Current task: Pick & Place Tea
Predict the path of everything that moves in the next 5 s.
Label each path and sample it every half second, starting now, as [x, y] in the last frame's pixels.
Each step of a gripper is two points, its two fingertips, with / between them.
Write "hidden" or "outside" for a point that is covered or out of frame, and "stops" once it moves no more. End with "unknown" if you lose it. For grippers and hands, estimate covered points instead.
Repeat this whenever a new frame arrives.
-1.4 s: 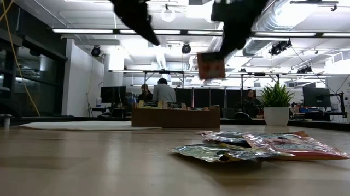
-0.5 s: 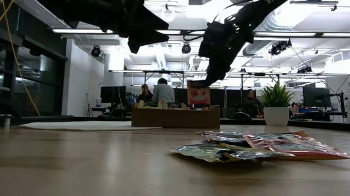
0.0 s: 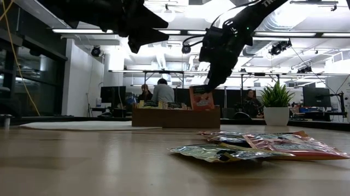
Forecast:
red tea packet: [202, 98] [201, 104] [200, 109] [200, 113] stops
red tea packet: [221, 134] [221, 134] [221, 134] [221, 134] [221, 134] [221, 134] [221, 134] [223, 134] [227, 132] [234, 131] [238, 130]
robot's left gripper: [169, 37]/[168, 26] [169, 37]/[168, 26] [168, 39]/[167, 27] [169, 64]/[168, 54] [174, 92]/[174, 92] [205, 102]/[205, 102] [207, 99]/[207, 99] [209, 115]/[209, 115] [207, 136]/[207, 136] [204, 152]/[204, 152] [207, 151]/[207, 151]
robot's right gripper: [206, 92]/[206, 92] [206, 93]/[206, 93] [207, 93]/[207, 95] [218, 77]/[218, 80] [235, 92]/[235, 97] [244, 103]/[253, 110] [260, 100]/[272, 111] [263, 101]/[275, 112] [262, 98]/[275, 109] [254, 127]/[267, 136] [247, 127]/[259, 135]

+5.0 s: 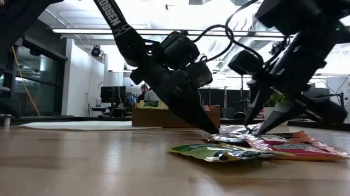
red tea packet: [238, 130] [237, 130] [237, 130] [235, 130] [239, 116] [232, 88] [213, 70] [203, 88] [206, 98] [209, 101] [208, 102]
robot's left gripper: [207, 151]/[207, 151] [209, 149]/[209, 149] [209, 149]/[209, 149] [212, 136]/[212, 136] [209, 85]/[209, 85] [197, 28]/[197, 28] [174, 13]/[174, 13] [137, 9]/[137, 8] outside outside outside
robot's right gripper: [247, 127]/[259, 135] [243, 125]/[256, 133] [253, 130]/[259, 134] [255, 130]/[255, 130] [260, 130]/[260, 130] [236, 71]/[236, 71] [220, 57]/[220, 57] [206, 78]/[206, 78] [213, 89]/[213, 89] [213, 93]/[213, 93] [213, 93]/[213, 93]

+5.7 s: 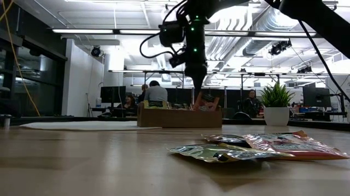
red tea packet: [206, 103] [206, 103] [206, 103] [206, 103] [206, 103] [206, 103] [207, 102] [206, 105] [201, 111] stops
robot's left gripper: outside outside outside outside outside outside outside outside outside [84, 3]/[84, 3] [103, 27]/[103, 27]
robot's right gripper: [200, 92]/[200, 89] [183, 80]/[184, 80] [191, 95]/[191, 95] [184, 97]/[184, 97] [190, 97]/[190, 97] [190, 98]/[190, 98] [195, 104]/[195, 104] [194, 105]/[194, 105] [185, 99]/[185, 99] [189, 80]/[189, 80] [227, 60]/[227, 60]

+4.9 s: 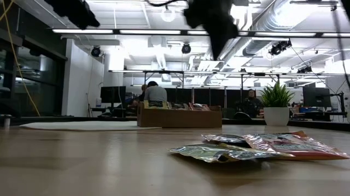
red tea packet: [294, 146] [294, 146] [294, 146] [294, 146] [294, 146] [292, 149] [299, 152] [293, 160] [273, 150] [271, 151] [273, 154]
yellow lemon tea packet: [227, 152] [227, 152] [227, 152] [227, 152] [227, 152] [223, 153] [219, 154] [193, 157] [187, 158] [188, 158] [190, 157]
robot's left gripper: [98, 25]/[98, 25] [125, 32]/[125, 32] [151, 29]/[151, 29] [150, 27]/[150, 27] [151, 28]/[151, 28] [150, 26]/[150, 26] [147, 23]/[147, 23] [146, 22]/[146, 21] [147, 23]/[147, 23] [149, 26]/[149, 25] [155, 43]/[155, 42]
robot's right gripper: [214, 61]/[214, 61] [263, 47]/[263, 47] [308, 72]/[300, 91] [312, 102]/[295, 131] [312, 115]/[295, 143] [304, 110]/[290, 139] [312, 120]/[303, 139] [329, 165]/[327, 168] [292, 146]/[292, 146] [266, 83]/[266, 84] [263, 90]/[263, 90]

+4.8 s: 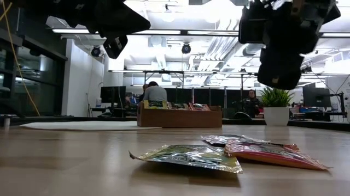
red tea packet: [273, 154] [273, 154] [273, 154] [267, 153] [272, 153] [277, 153] [282, 153] [280, 154] [282, 141] [255, 84] [218, 58]
yellow lemon tea packet: [190, 157] [190, 157] [190, 157] [185, 156] [180, 156] [175, 155] stops
robot's left gripper: [150, 26]/[150, 26] [196, 58]/[196, 58] [281, 104]/[281, 104] [250, 162]/[250, 162] [235, 188]/[235, 188] outside [256, 194]/[256, 194] [258, 193]/[258, 193] [213, 56]/[213, 56] [148, 27]/[148, 27] [125, 34]/[125, 34]
robot's right gripper: [261, 77]/[261, 77] [268, 106]/[268, 106] [277, 116]/[277, 116] [288, 111]/[288, 111] [279, 93]/[276, 105] [287, 127]/[288, 149] [287, 126]/[289, 151] [299, 150]/[299, 150] [297, 150]/[297, 150] [275, 69]/[275, 69] [220, 45]/[220, 45]

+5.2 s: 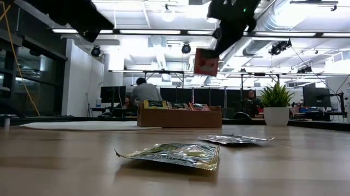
red tea packet: [206, 62] [205, 93] [205, 98] [206, 103] [206, 105] [205, 108] [205, 110] [205, 110] [205, 110] hidden hidden
robot's left gripper: [113, 29]/[113, 29] [115, 10]/[115, 10] [121, 16]/[121, 16] [122, 17]/[122, 17] [121, 18]/[121, 18] [119, 23]/[119, 23] [125, 61]/[125, 61] [150, 81]/[150, 81] [194, 79]/[194, 79] [210, 120]/[210, 120] [212, 121]/[212, 121]
robot's right gripper: [214, 56]/[214, 56] [210, 85]/[210, 85] [209, 95]/[209, 95] [210, 99]/[210, 99] [213, 100]/[209, 99] [204, 85]/[202, 84] [209, 74]/[209, 76] [217, 77]/[220, 80] [256, 76]/[256, 76] [253, 98]/[253, 98] [256, 116]/[256, 116]

